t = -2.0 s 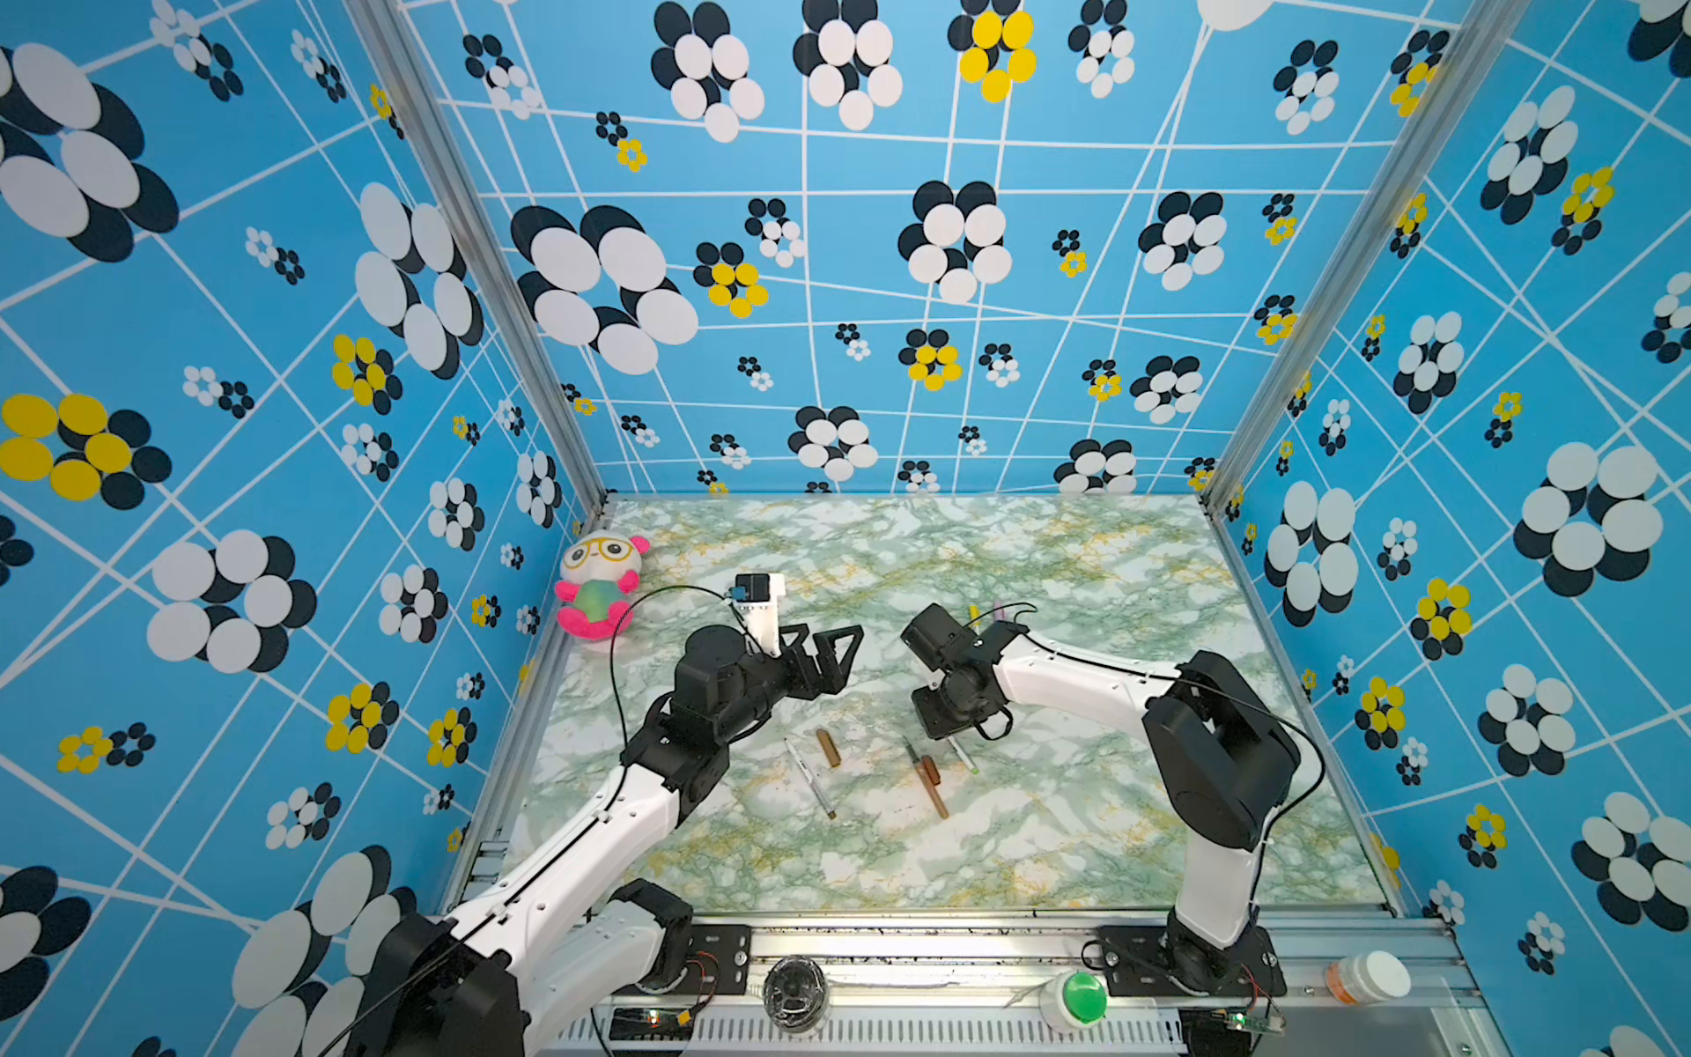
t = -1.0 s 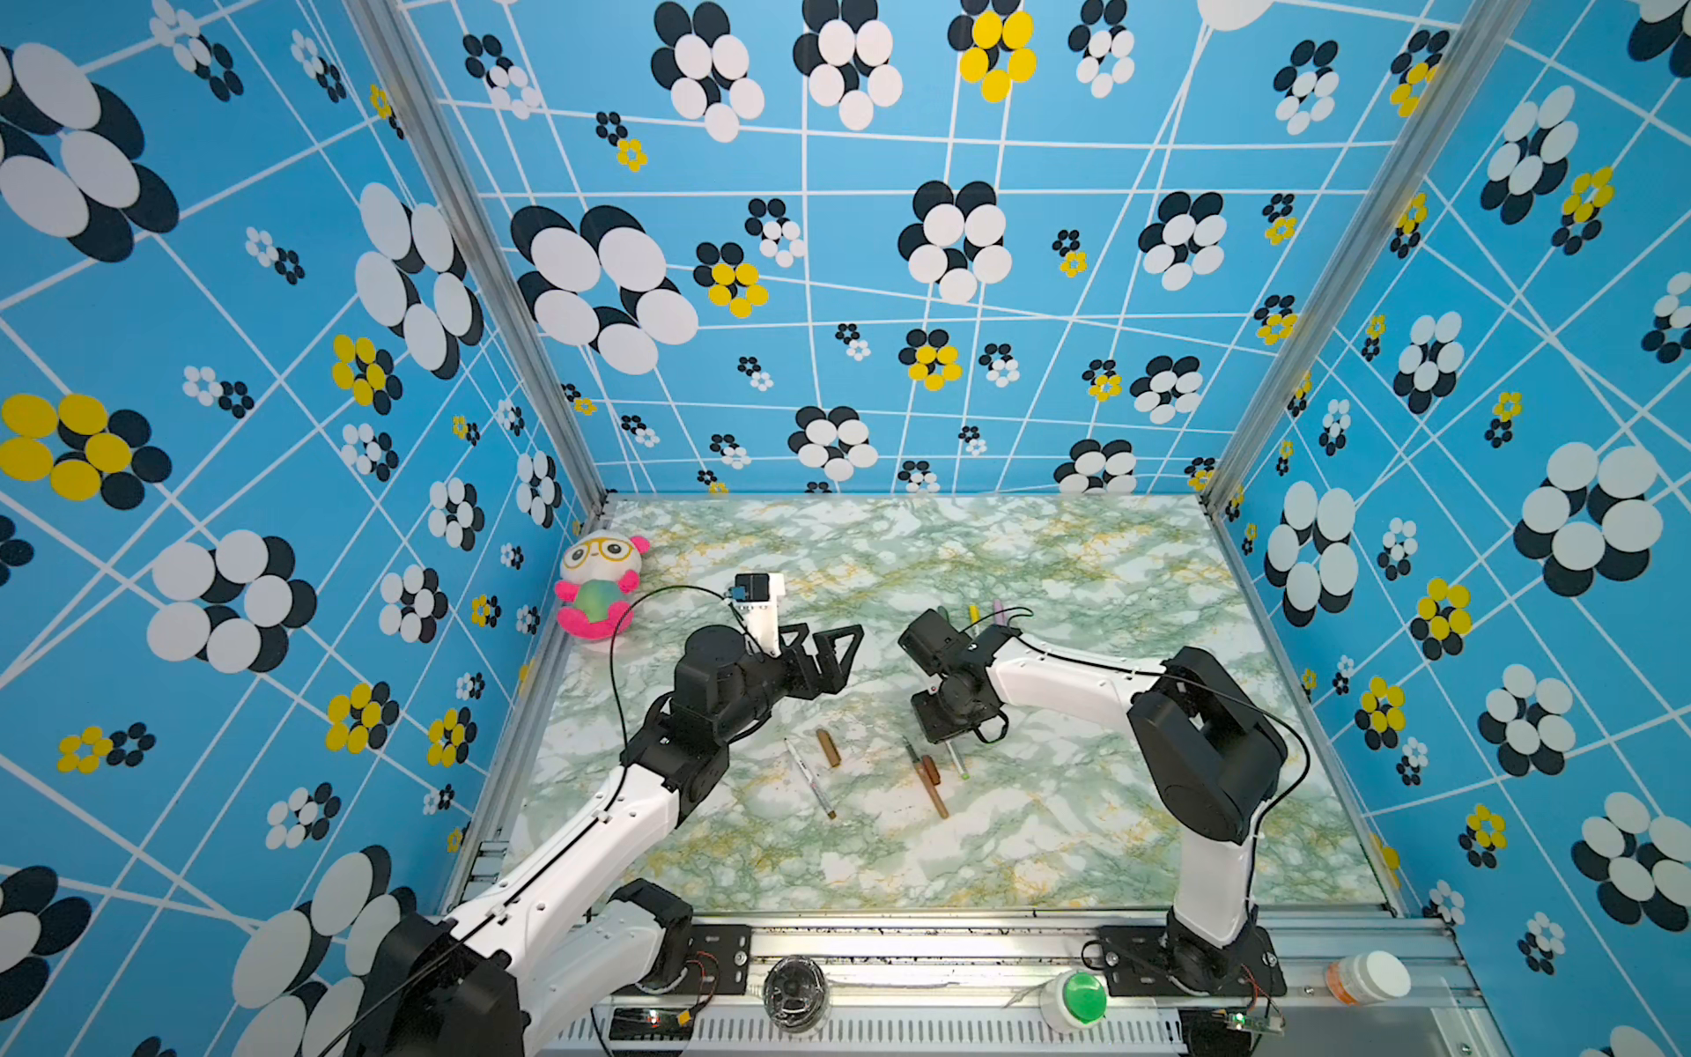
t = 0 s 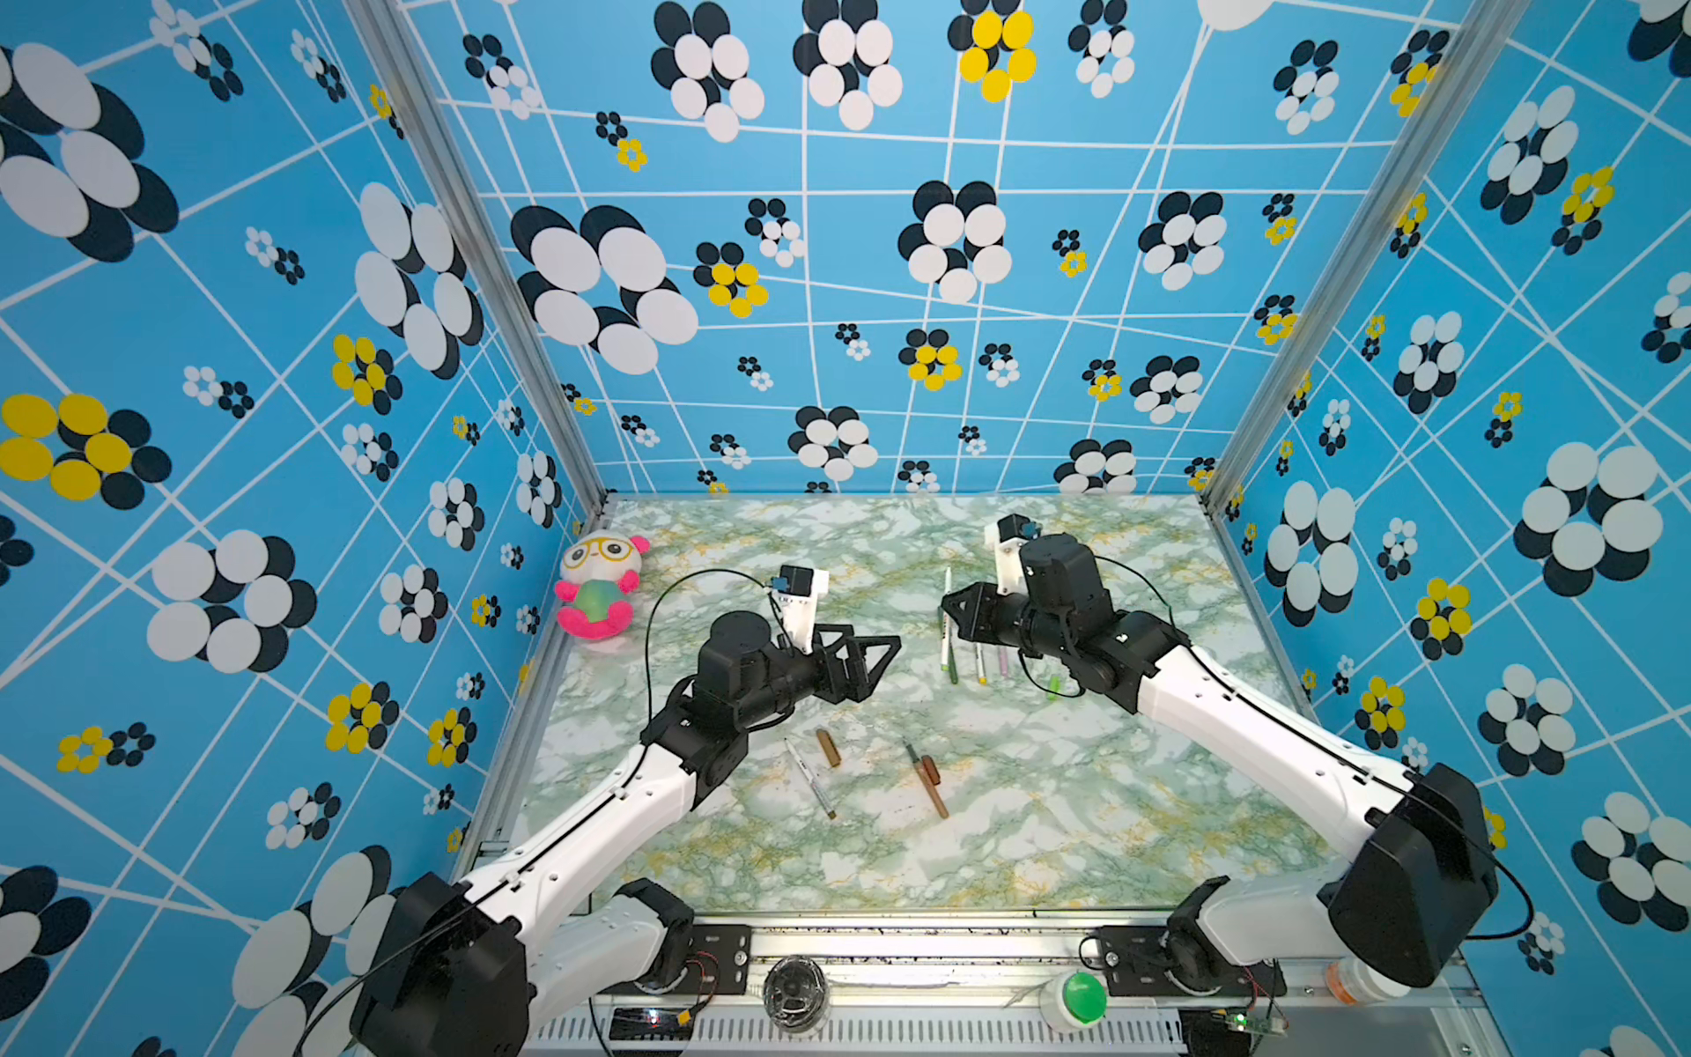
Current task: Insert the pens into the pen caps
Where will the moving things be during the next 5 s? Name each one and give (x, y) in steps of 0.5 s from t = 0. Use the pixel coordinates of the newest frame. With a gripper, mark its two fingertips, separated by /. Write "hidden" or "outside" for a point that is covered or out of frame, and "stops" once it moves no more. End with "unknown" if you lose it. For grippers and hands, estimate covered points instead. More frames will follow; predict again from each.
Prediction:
white pen: (946, 600) (927, 597) (919, 602) (923, 600) (920, 601) (897, 610) (888, 613) stops
robot's left gripper: (855, 631)/(899, 643) (900, 637)/(934, 649) (918, 631)/(940, 638) (930, 630)/(935, 631) (920, 630)/(925, 632) (890, 636)/(897, 637) stops
robot's right gripper: (944, 602)/(948, 602) (926, 597)/(929, 598) (921, 604)/(924, 604) (923, 601)/(926, 601) (931, 608)/(949, 612) (1002, 646)/(1042, 659) (1025, 681)/(1065, 706) (1013, 665)/(1047, 692) (999, 639)/(1029, 665) (1000, 626)/(1028, 650) (1025, 653)/(1051, 666)

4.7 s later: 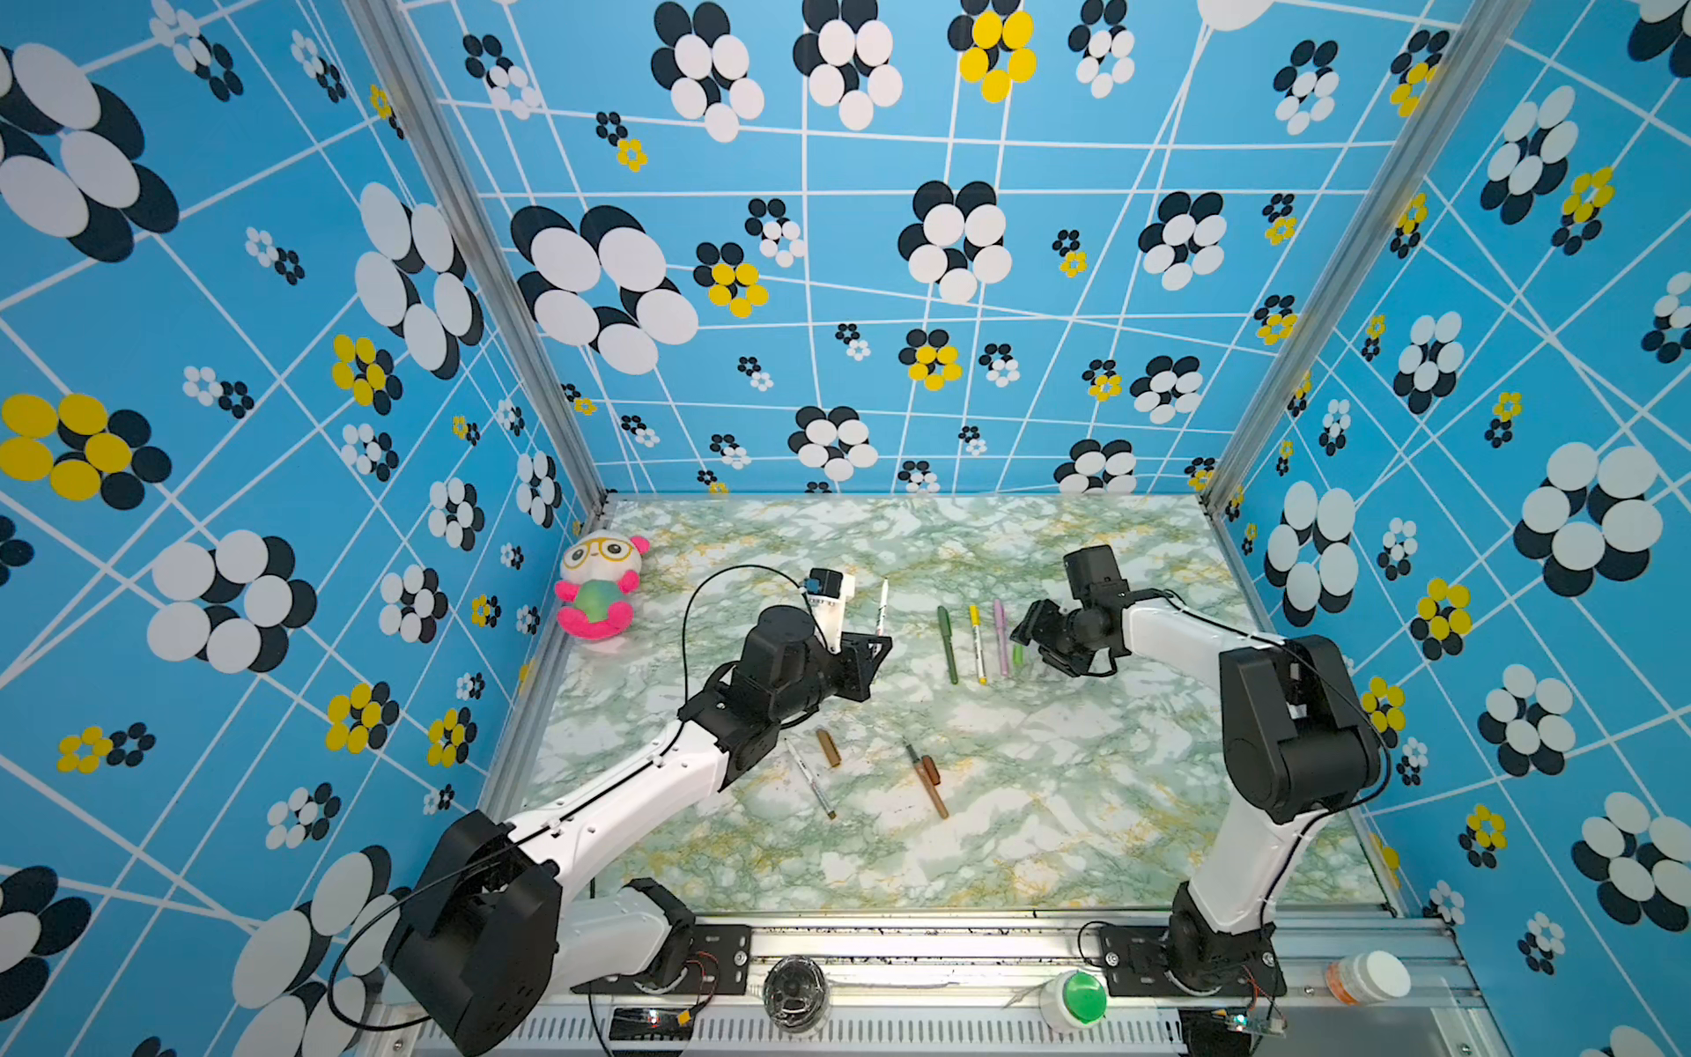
robot's right gripper: (1014, 636)/(1044, 657) (1013, 654)/(1038, 663) (1015, 652)/(1029, 655) (1028, 665)/(1037, 666) (1047, 719)/(1061, 720) (1033, 714)/(1060, 720) (1009, 714)/(1036, 724) (1007, 717)/(1034, 729) (1024, 709)/(1054, 726) (1042, 695)/(1075, 718) (1041, 675)/(1074, 699)

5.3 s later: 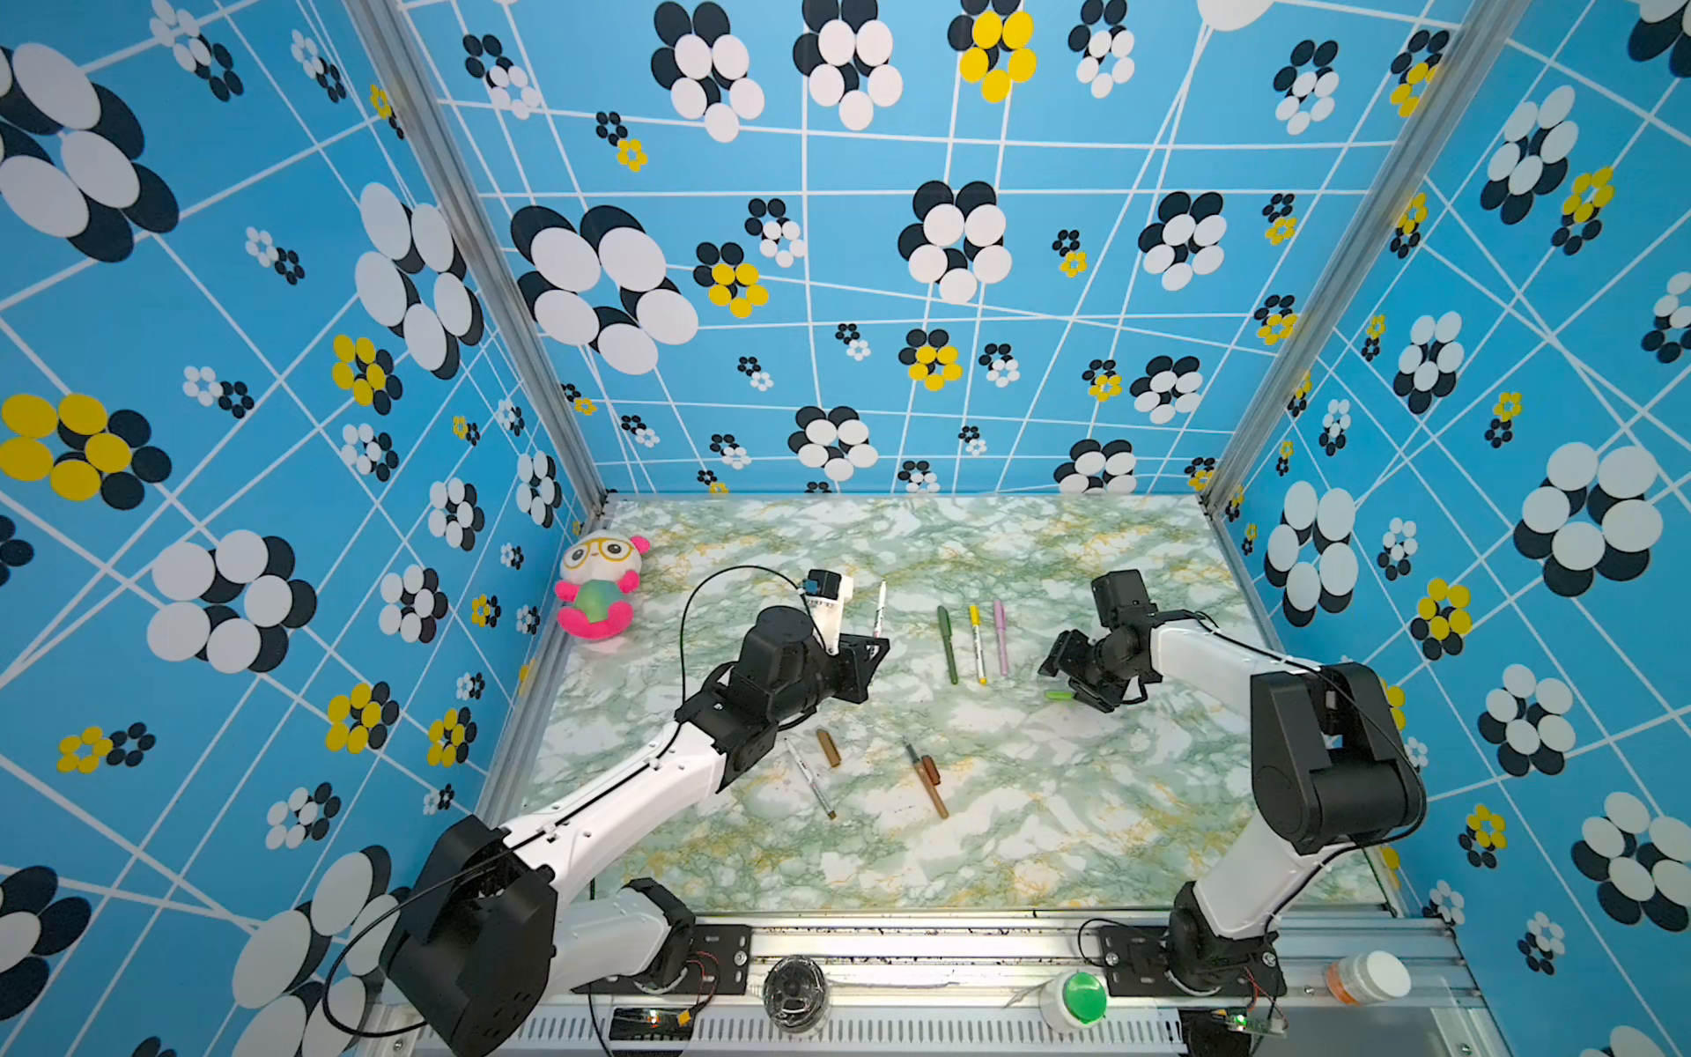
white pen: (880, 616) (880, 616) (880, 616) (879, 616) (877, 616) (875, 614) (870, 607) (868, 605) (872, 610) (930, 639) (948, 645)
light green pen cap: (1060, 695) (1057, 694) (1054, 692) hidden hidden (1044, 663) (1042, 661) hidden hidden hidden (980, 592)
robot's left gripper: (881, 644)/(887, 645) (881, 643)/(887, 645) (881, 643)/(887, 645) (881, 642)/(887, 643) (880, 642)/(886, 643) (878, 640)/(884, 641) (873, 632)/(879, 634) (868, 629)/(874, 630) (876, 639)/(882, 640) (929, 668)/(934, 670) (944, 676)/(949, 679)
robot's right gripper: (1043, 672)/(1077, 696) (1055, 692)/(1087, 717) (1040, 680)/(1065, 705) (1034, 666)/(1051, 683) (1034, 660)/(1049, 673) (1035, 664)/(1047, 673) (1034, 665)/(1047, 674) (1038, 665)/(1043, 669) (1055, 682)/(1059, 685) (1032, 619)/(1036, 622) (981, 579)/(985, 583)

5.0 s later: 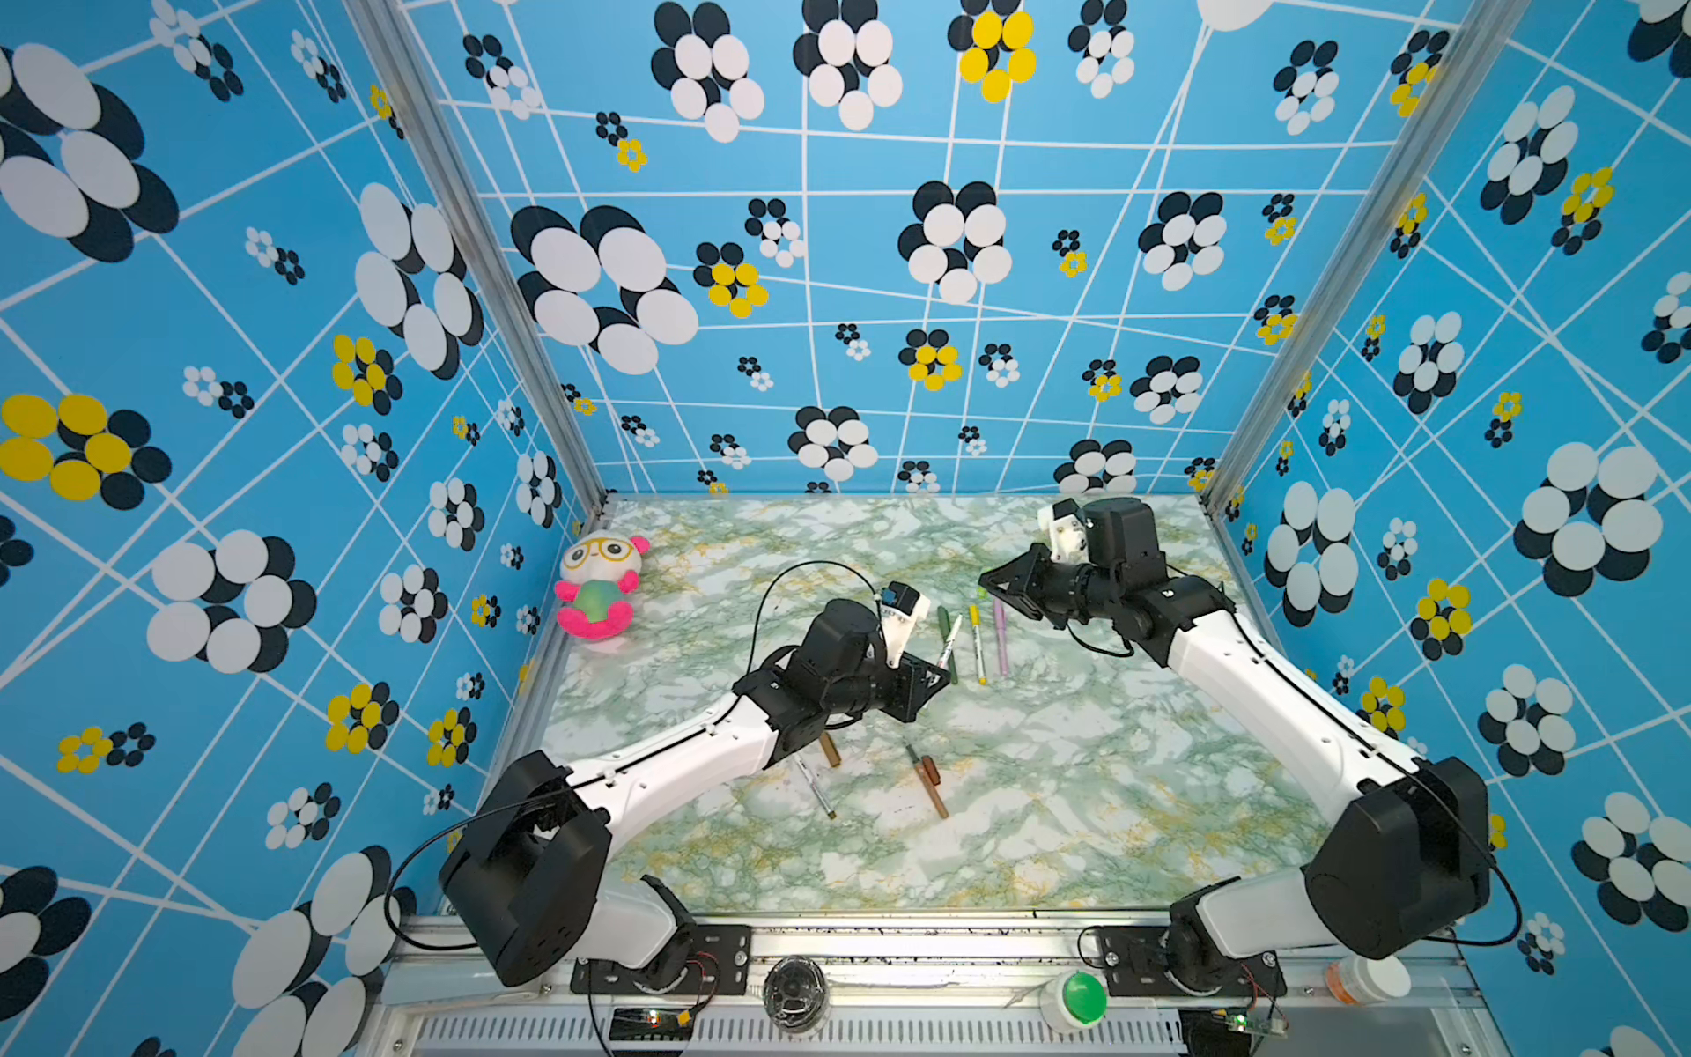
light green pen cap: (980, 592) (962, 602) (962, 602) (956, 605) (954, 608) (954, 606) (959, 597) (957, 599) (953, 603) (948, 609) (941, 619)
robot's right gripper: (981, 579)/(985, 583) (961, 589)/(964, 592) (960, 590)/(963, 593) (956, 595)/(959, 598) (951, 597)/(955, 599) (950, 600)/(954, 602) (960, 585)/(963, 587) (959, 590)/(962, 592) (955, 590)/(958, 593) (950, 592)/(954, 595) (946, 605)/(950, 607)

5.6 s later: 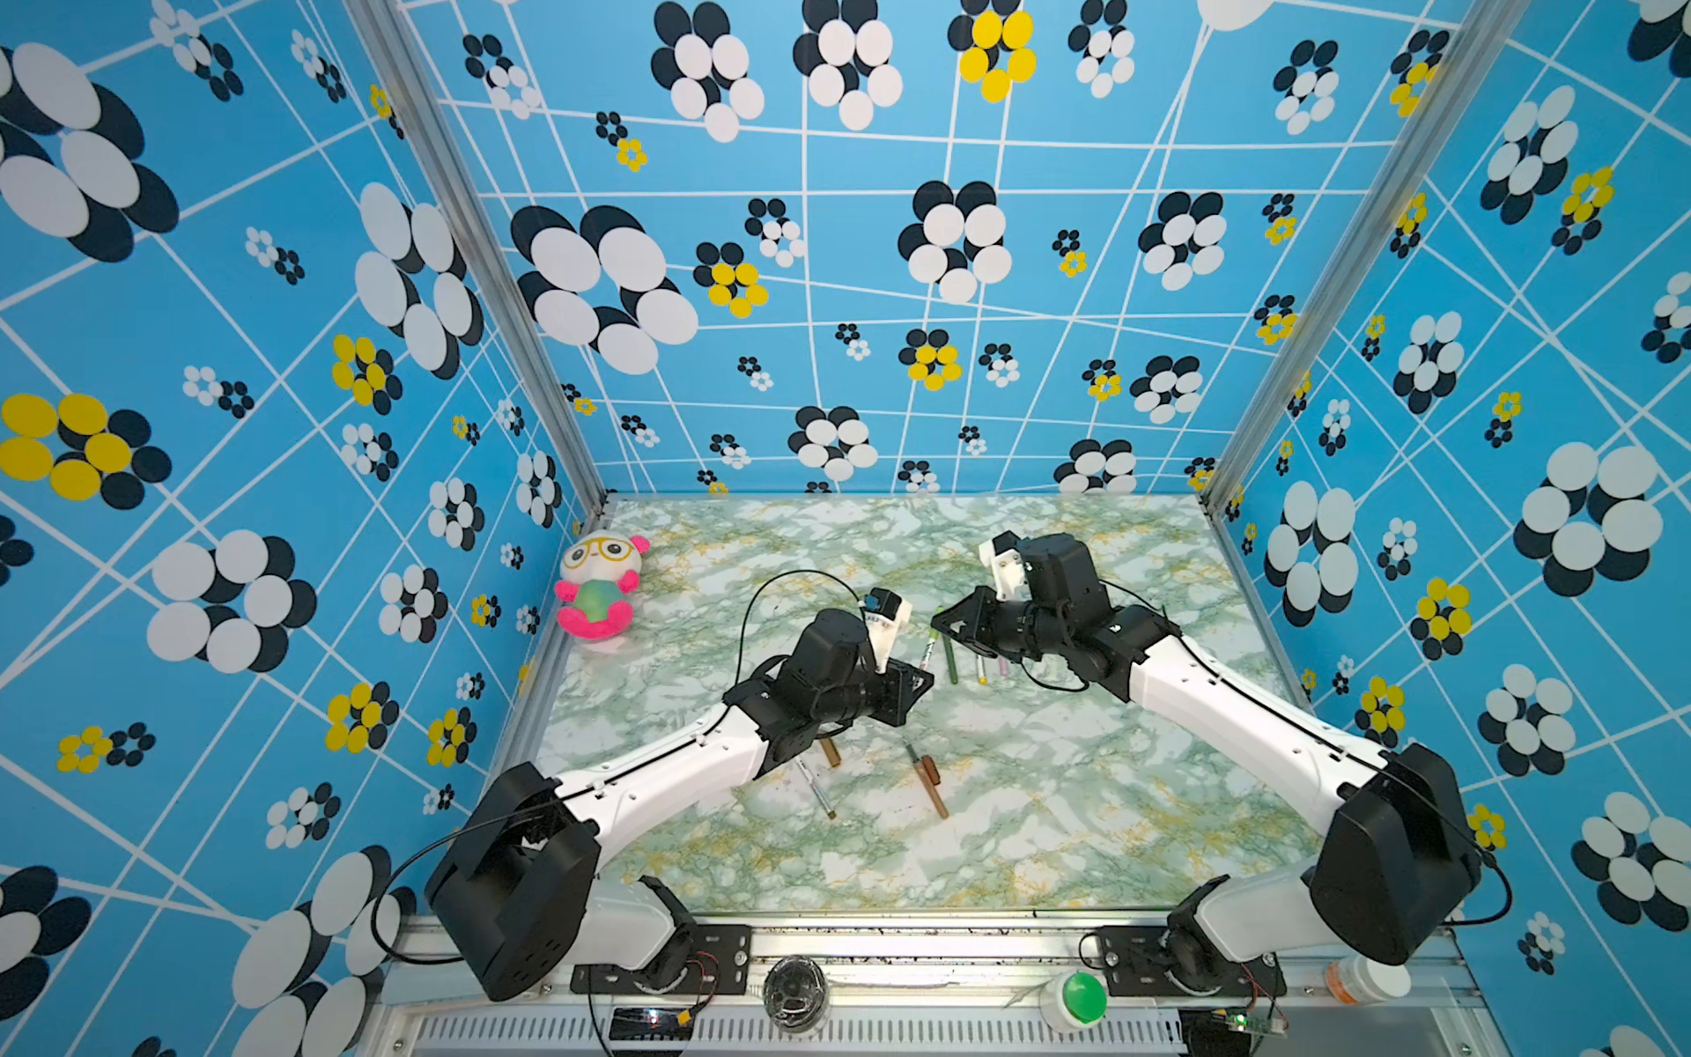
white pen: (925, 655) (922, 650) (930, 645) (931, 648) (932, 649) (933, 648) (928, 642) (917, 634) (909, 631) (908, 623) (916, 611)
light green pen cap: (933, 632) (929, 628) (938, 618) (939, 622) (940, 625) (939, 624) (933, 618) (922, 610) (915, 607) (913, 600) (917, 590)
robot's left gripper: (927, 678)/(934, 680) (925, 673)/(932, 675) (929, 677)/(935, 679) (931, 678)/(937, 680) (933, 680)/(938, 682) (931, 679)/(937, 681) (927, 673)/(933, 675) (915, 656)/(921, 658) (912, 648)/(917, 649) stops
robot's right gripper: (932, 624)/(936, 626) (921, 623)/(931, 628) (937, 587)/(964, 597) (937, 599)/(959, 604) (937, 602)/(947, 605) (933, 605)/(938, 606) (926, 603)/(932, 604) (917, 593)/(921, 595) (907, 591)/(912, 593) (905, 583)/(910, 585) (903, 566)/(919, 575)

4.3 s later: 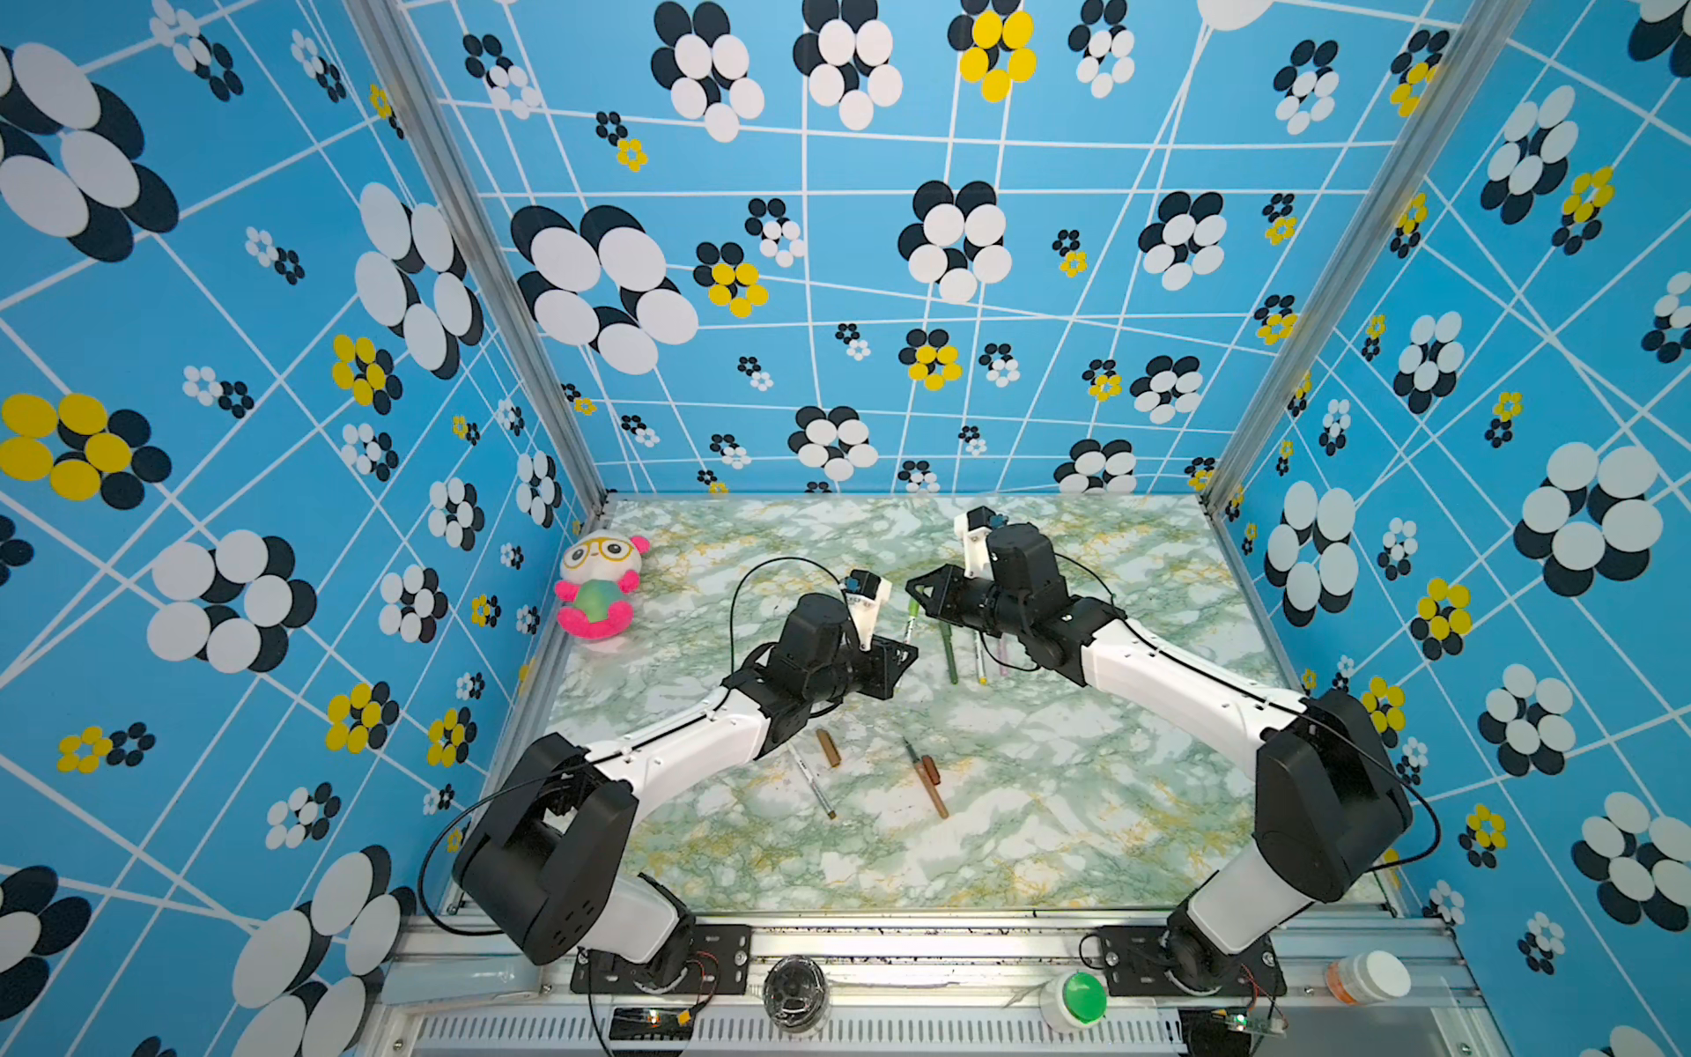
white pen: (906, 629) (912, 613) (922, 608) hidden hidden hidden (933, 663) (931, 661) stops
robot's left gripper: (910, 647)/(916, 648) (917, 634)/(923, 635) (927, 639)/(933, 639) (925, 661)/(931, 660) (930, 660)/(936, 659) (924, 663)/(932, 662) (913, 657)/(926, 656) (914, 654)/(924, 653) (903, 651)/(931, 646) (821, 603)/(876, 597) (712, 667)/(765, 642)
robot's right gripper: (906, 591)/(910, 592) (906, 574)/(916, 579) (933, 566)/(955, 575) (1004, 586)/(1031, 597) (1017, 590)/(1045, 602) (1027, 595)/(1055, 607) (1030, 600)/(1058, 612) (1030, 600)/(1058, 612) (1026, 602)/(1055, 615) (954, 656)/(983, 655) (900, 762)/(925, 746)

